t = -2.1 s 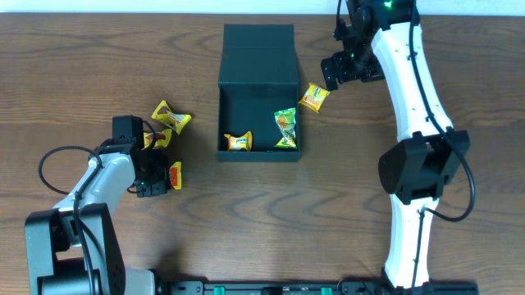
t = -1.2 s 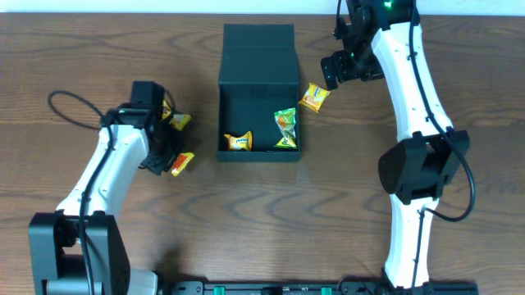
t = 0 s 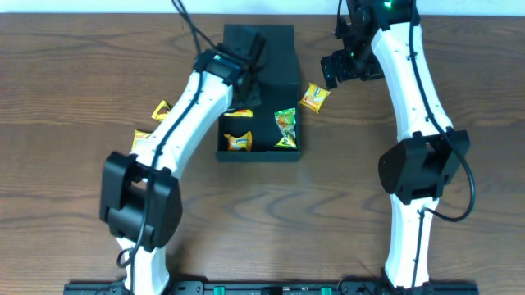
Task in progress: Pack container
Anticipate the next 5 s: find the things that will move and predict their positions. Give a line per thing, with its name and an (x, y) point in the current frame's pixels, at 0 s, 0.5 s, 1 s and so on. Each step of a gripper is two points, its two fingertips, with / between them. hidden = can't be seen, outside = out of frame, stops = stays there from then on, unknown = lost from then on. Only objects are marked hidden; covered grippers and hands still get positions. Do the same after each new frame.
yellow and orange snack packet: (238, 110) (261, 128) (262, 138) (266, 138) (267, 136) (266, 132) stops
robot's left gripper: (235, 101)/(245, 100) (258, 120)/(267, 121) (259, 135)/(268, 135) (262, 138)/(275, 138) (256, 141)/(273, 141) (249, 124)/(270, 124) (186, 110)/(213, 106) (137, 101)/(162, 83) (170, 108)/(181, 91) (168, 128)/(179, 112) (160, 125)/(172, 110)

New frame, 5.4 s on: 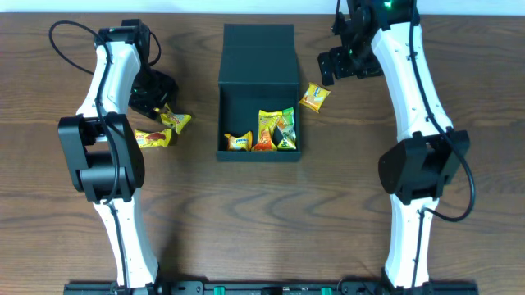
yellow and brown snack packet: (172, 118) (172, 120) (171, 122) (177, 114) (193, 91) (235, 93) (244, 114) stops
robot's left gripper: (161, 121)/(173, 105) (169, 129)/(183, 113) (169, 134)/(180, 122) (173, 129)/(176, 126) (184, 91)/(190, 89) (236, 82)/(244, 84) (249, 91)/(259, 94) (232, 104)/(254, 108) (240, 98)/(266, 108) (237, 88)/(246, 120) (238, 103)/(239, 135)
robot's right gripper: (325, 81)/(364, 74) (325, 81)/(364, 75) (325, 82)/(364, 75) (325, 81)/(364, 75) (326, 80)/(364, 73) (363, 73)/(403, 74) (371, 74)/(411, 76) (371, 76)/(411, 77) stops

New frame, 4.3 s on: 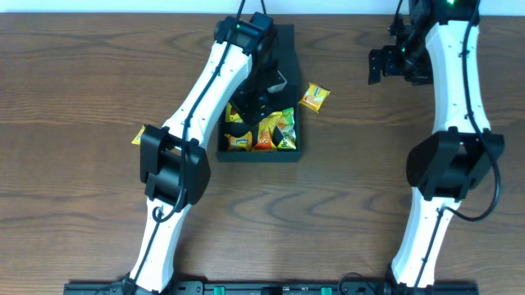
yellow and brown snack packet: (244, 114) (244, 114) (244, 116) (244, 116) (242, 120) (242, 123) (249, 123) (259, 109) (268, 105) (278, 106) (281, 105)
robot's left gripper: (234, 97)/(252, 126) (237, 92)/(240, 124) (244, 101)/(243, 133) (247, 103)/(246, 123) (245, 116)/(245, 122) (244, 121)/(244, 121) (251, 122)/(251, 123) (261, 102)/(261, 102) (283, 94)/(283, 95) (282, 102)/(282, 104) (279, 100)/(279, 107)

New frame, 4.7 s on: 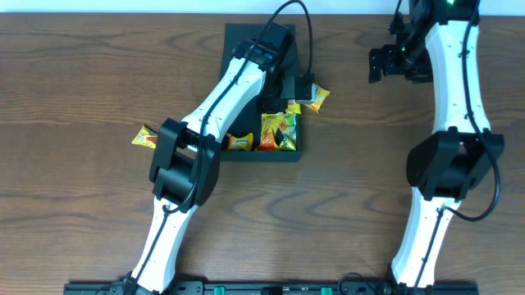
yellow and brown snack packet: (281, 106) (281, 105) (281, 104) (281, 105) (273, 106) (261, 107) (259, 106) (261, 105) (268, 105) (274, 106) (277, 103)
robot's left gripper: (282, 102)/(282, 107) (278, 101)/(278, 105) (286, 93)/(286, 106) (298, 94)/(298, 95) (293, 105)/(293, 106) (289, 112)/(289, 112) (270, 104)/(270, 105) (245, 107)/(245, 108) (251, 107)/(251, 108) (268, 108)/(268, 109) (252, 97)/(252, 98)

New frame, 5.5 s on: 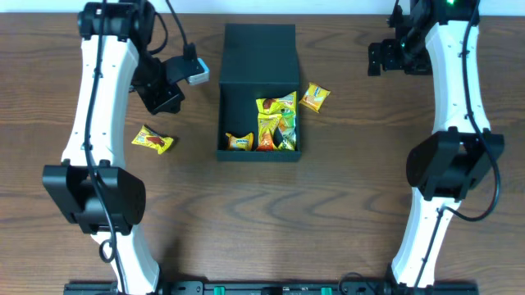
yellow and brown snack packet: (153, 140) (153, 140) (153, 140) (153, 140) (153, 140) (153, 140) (154, 141) (155, 142) (156, 143) (160, 139) (171, 130)
robot's left gripper: (177, 110)/(177, 110) (157, 143)/(162, 150) (137, 159)/(158, 160) (139, 147)/(167, 132) (132, 173)/(152, 139) (138, 166)/(153, 136) (147, 154)/(159, 127) (152, 154)/(159, 135) (157, 151)/(161, 139) (162, 145)/(164, 140) (171, 125)/(173, 123)
robot's right gripper: (370, 72)/(410, 72) (368, 71)/(407, 71) (367, 69)/(406, 68) (355, 69)/(394, 66) stops

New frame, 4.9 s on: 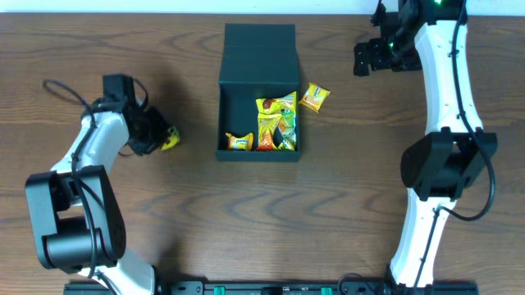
yellow and brown snack packet: (164, 136) (201, 104) (233, 87) (246, 120) (248, 125) (247, 121) stops
robot's left gripper: (168, 135)/(170, 133) (197, 87)/(201, 87) (226, 93)/(230, 94) (243, 115)/(248, 115) (247, 122)/(255, 122) (238, 105)/(252, 106) (183, 77)/(201, 75) (135, 99)/(159, 97) (144, 128)/(174, 127) (147, 133)/(179, 131) (149, 135)/(180, 133)
robot's right gripper: (356, 71)/(394, 67) (356, 71)/(394, 67) (356, 71)/(394, 67) (356, 74)/(394, 70) (356, 74)/(394, 70) (335, 91)/(370, 85) (305, 84)/(341, 87) (311, 92)/(345, 104) (304, 88)/(336, 100) stops

